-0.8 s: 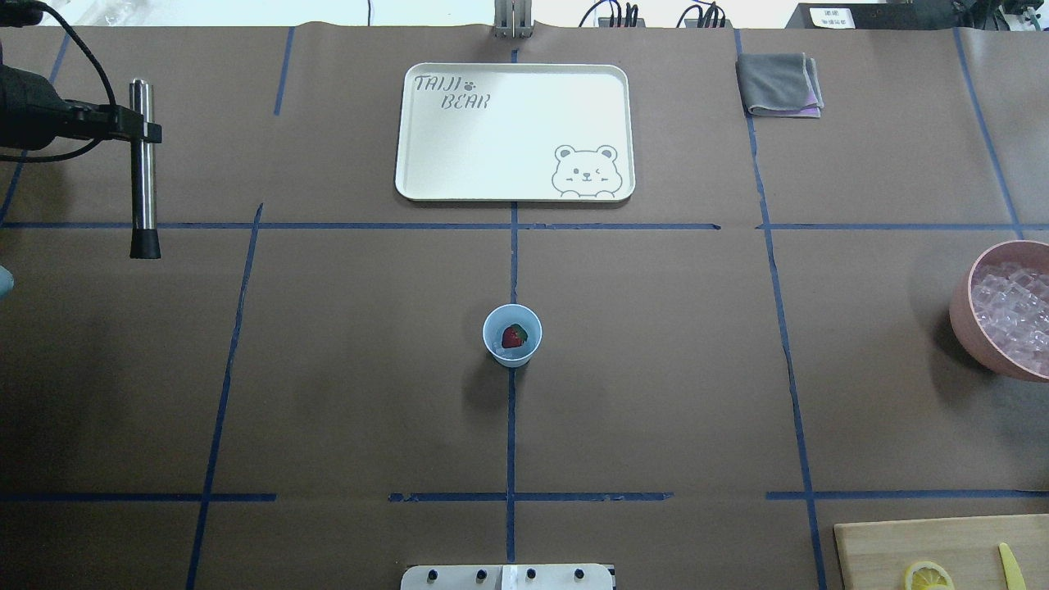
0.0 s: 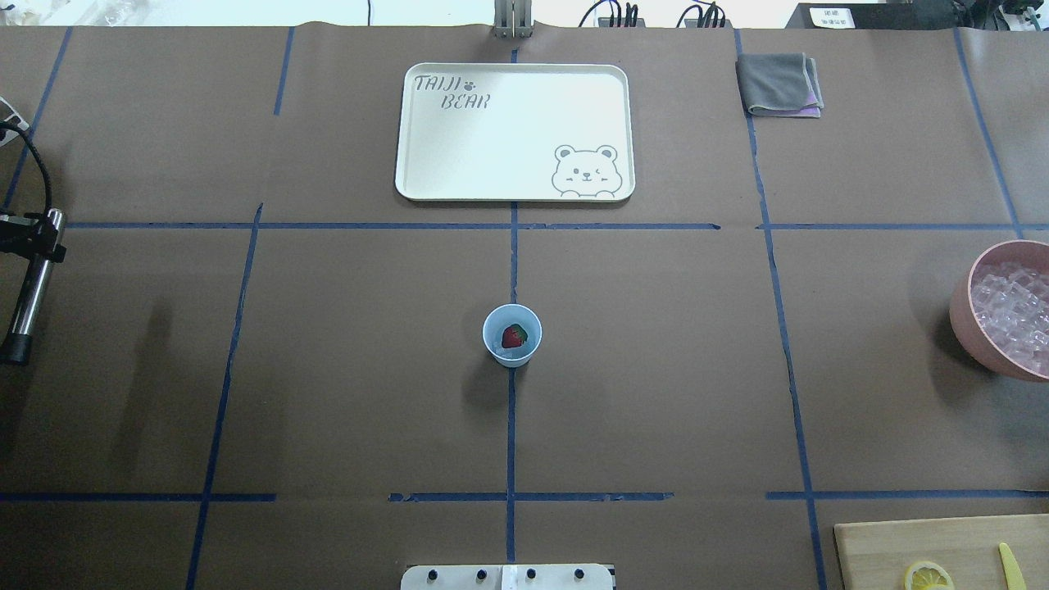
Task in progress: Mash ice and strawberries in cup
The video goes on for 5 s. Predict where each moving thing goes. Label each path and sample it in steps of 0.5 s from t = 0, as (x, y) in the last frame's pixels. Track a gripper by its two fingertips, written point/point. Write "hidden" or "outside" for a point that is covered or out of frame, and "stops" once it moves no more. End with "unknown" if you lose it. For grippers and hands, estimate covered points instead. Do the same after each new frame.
steel muddler with black tip: (33, 288) (7, 253) hidden hidden hidden hidden (5, 279) stops
robot's left gripper: (39, 254)/(59, 255) outside/(8, 273) outside outside outside outside outside outside outside outside outside

